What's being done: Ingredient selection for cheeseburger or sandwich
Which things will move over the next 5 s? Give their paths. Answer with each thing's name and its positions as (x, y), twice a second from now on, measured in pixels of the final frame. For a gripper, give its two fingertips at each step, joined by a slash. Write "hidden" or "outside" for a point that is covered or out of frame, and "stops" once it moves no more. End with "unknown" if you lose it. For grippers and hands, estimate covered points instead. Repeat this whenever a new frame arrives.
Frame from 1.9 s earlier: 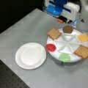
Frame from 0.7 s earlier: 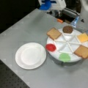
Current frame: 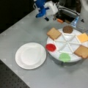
light brown bread slice: (54, 34) (54, 34) (54, 34) (54, 34) (54, 34) (54, 34) (54, 34) (54, 33) (54, 33) (51, 29) (48, 29)
gripper: (49, 21)/(55, 20) (50, 27)/(55, 26) (50, 30)/(55, 28) (49, 32)/(54, 31) (48, 34)/(53, 33) (48, 34)/(53, 32) (49, 33)/(52, 32) (50, 32)/(51, 31) (50, 31)/(51, 31) (48, 25)/(49, 24) (47, 24)/(47, 23)

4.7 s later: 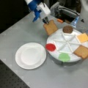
light brown bread slice: (50, 27) (46, 30) (42, 32) (37, 39) (31, 46) (29, 50) (29, 52) (29, 54) (29, 55) stops
gripper: (48, 24)/(48, 24) (45, 24)/(45, 24) (39, 28)/(40, 28) (34, 36)/(35, 36) (27, 43)/(28, 43) (27, 47)/(28, 47) (28, 48)/(29, 48) (25, 48)/(30, 48) (24, 47)/(30, 47) (27, 39)/(33, 40) (36, 32)/(42, 34)

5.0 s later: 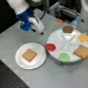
gripper: (36, 32)/(42, 34) (45, 27)/(53, 32) (55, 27)/(65, 32) (59, 27)/(70, 32) (62, 31)/(73, 36) (63, 34)/(74, 39) (63, 35)/(73, 41) (62, 36)/(73, 42) (62, 37)/(73, 42) (62, 38)/(73, 43) (62, 39)/(72, 45)

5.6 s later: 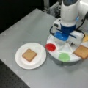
yellow cheese slice: (83, 38) (83, 38) (82, 36) hidden hidden hidden hidden (69, 30) stops
darker brown bread slice: (82, 52) (82, 52) (84, 51) (84, 45) (84, 39) (84, 38) stops
green lettuce leaf: (64, 57) (64, 57) (67, 58) (74, 56) (81, 53) (82, 53) stops
red tomato slice: (51, 47) (51, 47) (52, 49) (57, 53) (64, 57) (65, 57) stops
gripper: (62, 39)/(72, 44) (62, 40)/(73, 45) (62, 41)/(73, 45) (61, 43)/(74, 43) (62, 46)/(73, 42) (62, 46)/(73, 42) (64, 42)/(75, 39) (64, 34)/(77, 32) (59, 25)/(71, 28) (56, 24)/(66, 29) (53, 23)/(61, 27)

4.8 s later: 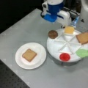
gripper: (53, 23)/(62, 28) (53, 23)/(62, 27) (50, 25)/(58, 28) (49, 26)/(56, 28) (48, 28)/(55, 30) (47, 30)/(54, 31) (48, 31)/(54, 32) (48, 34)/(54, 33) (47, 34)/(53, 31) (50, 33)/(55, 30) (51, 33)/(56, 30)

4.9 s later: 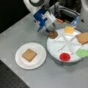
brown burger patty: (53, 34) (53, 34) (53, 35) (52, 34) (51, 34) (47, 33) (41, 34) (36, 37) (32, 43) (27, 46) (27, 49)
gripper: (51, 33)/(55, 30) (51, 33)/(55, 30) (52, 33)/(53, 32) (52, 33)/(52, 33) (51, 33)/(51, 33) (48, 32)/(48, 32) (41, 32)/(41, 32) (36, 35)/(36, 35) (32, 42)/(32, 42) (26, 45)/(27, 45) (27, 47)/(27, 47)

